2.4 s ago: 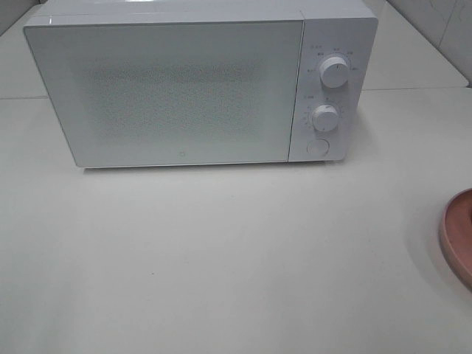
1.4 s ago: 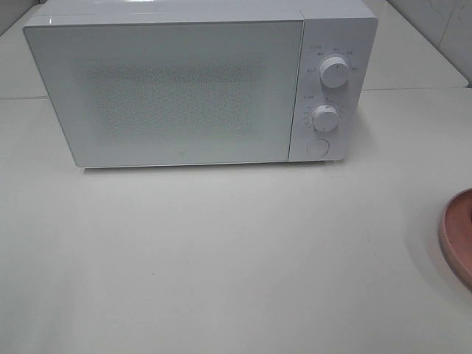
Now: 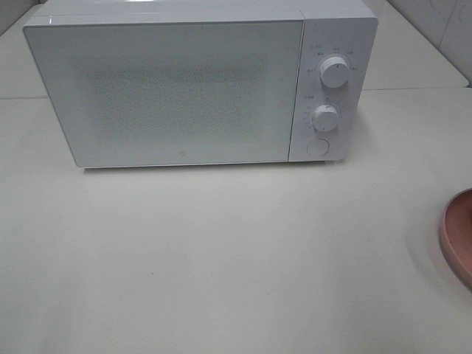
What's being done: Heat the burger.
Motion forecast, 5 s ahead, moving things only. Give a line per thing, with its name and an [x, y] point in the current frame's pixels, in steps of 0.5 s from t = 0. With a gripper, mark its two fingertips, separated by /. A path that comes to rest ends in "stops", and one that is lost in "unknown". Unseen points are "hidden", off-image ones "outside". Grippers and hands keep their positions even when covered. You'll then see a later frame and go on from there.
black robot gripper: outside outside [383, 125]/[386, 131] [369, 129]/[372, 132] [351, 135]/[354, 134] [339, 143]/[342, 140] [348, 164]/[350, 160] [340, 164]/[341, 161] [329, 154]/[330, 150] [319, 151]/[320, 147] [313, 149]/[315, 145]

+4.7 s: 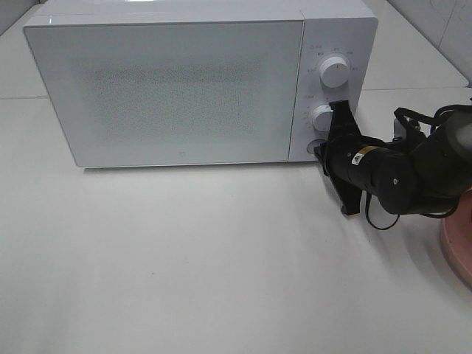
white microwave door: [173, 95] [173, 95] [173, 100] [142, 148] [108, 168] [106, 169] stops
black robot gripper: [315, 151]/[316, 148] [312, 147]/[313, 143] [308, 150]/[309, 145] [308, 150]/[309, 145] [307, 150]/[308, 146] [316, 141]/[320, 133] [326, 132]/[331, 120] [352, 151]/[355, 138] [382, 176]/[415, 187] [403, 194]/[433, 196] [425, 213]/[452, 205]

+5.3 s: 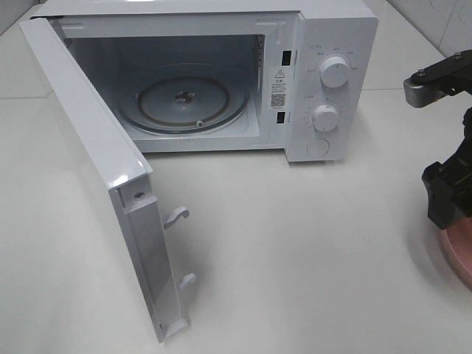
pink plate: [466, 236] [466, 236] [466, 236] [466, 236] [466, 236] [465, 239] [465, 240] [468, 231] [470, 221] [471, 215] hidden
black robot gripper: [438, 224]/[463, 210] [445, 264]/[469, 242] [437, 286]/[467, 268] [428, 294]/[461, 275] [429, 292]/[458, 275] [443, 281]/[456, 270] [446, 279]/[456, 269] [457, 269]/[465, 260] [467, 259]/[470, 250] stops

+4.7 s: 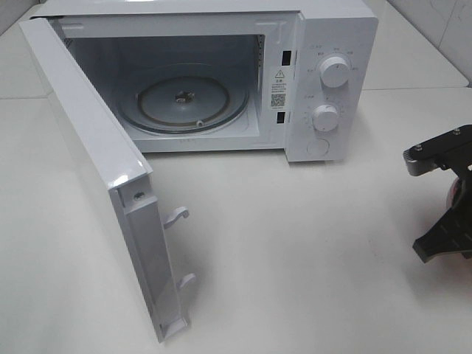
pink plate: [471, 214] hidden hidden hidden hidden [471, 201] [467, 204] [464, 207] [453, 203] [420, 192] [386, 184]
burger: hidden hidden hidden hidden hidden hidden hidden [465, 161] [449, 153] [403, 145] [361, 142]
black robot gripper: [466, 255]/[471, 246] [468, 256]/[471, 247] [471, 249]/[471, 242] outside outside [471, 254]/[471, 245] [469, 250]/[470, 240] [467, 246]/[469, 234] [460, 241]/[462, 228] [439, 228]/[441, 215] [415, 218]/[417, 205]

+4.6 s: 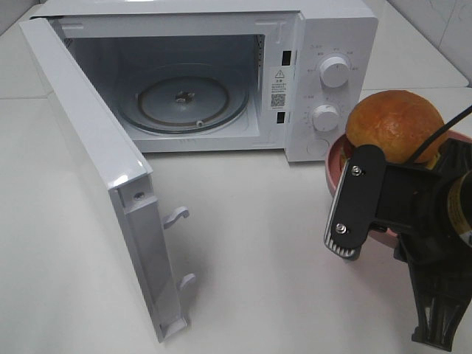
pink plate: [413, 190] [379, 183] [345, 176] [318, 172] [293, 170] [287, 166] [279, 164] [263, 160] [248, 153] [232, 143] [215, 134]
burger: [394, 144] [352, 142] [311, 140] [284, 142] [261, 144] [255, 141] [246, 141] [232, 139] [218, 133] [202, 124] [187, 115]
black robot gripper: [434, 226]/[437, 212] [411, 216]/[412, 203] [387, 207]/[388, 194] [370, 201]/[371, 189] [355, 197]/[356, 184] [356, 191]/[356, 178] [348, 189]/[349, 177] [327, 184]/[328, 171] [301, 174]/[302, 162] [278, 162]/[279, 151] [256, 150]/[257, 139]

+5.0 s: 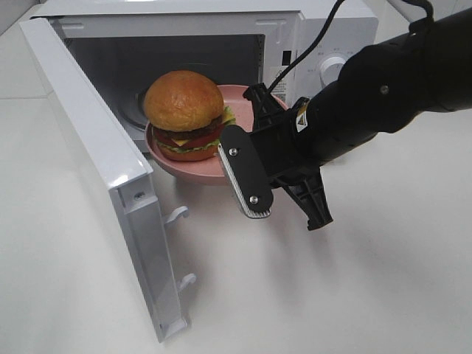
pink plate: [216, 134] [205, 124] [196, 117] [189, 113] [183, 109] [181, 105] [180, 102] stops
burger: [187, 116] [177, 105] [170, 98] [165, 95] [160, 92] [158, 87] [157, 82] [156, 78] stops
black robot gripper: [257, 151]/[257, 140] [244, 140]/[245, 130] [232, 132]/[233, 122] [221, 128]/[222, 118] [210, 123]/[211, 113] [204, 119]/[205, 110] [199, 115]/[200, 106] [194, 112]/[194, 103] [202, 128]/[201, 101] [212, 145]/[209, 98] [223, 152]/[226, 97]

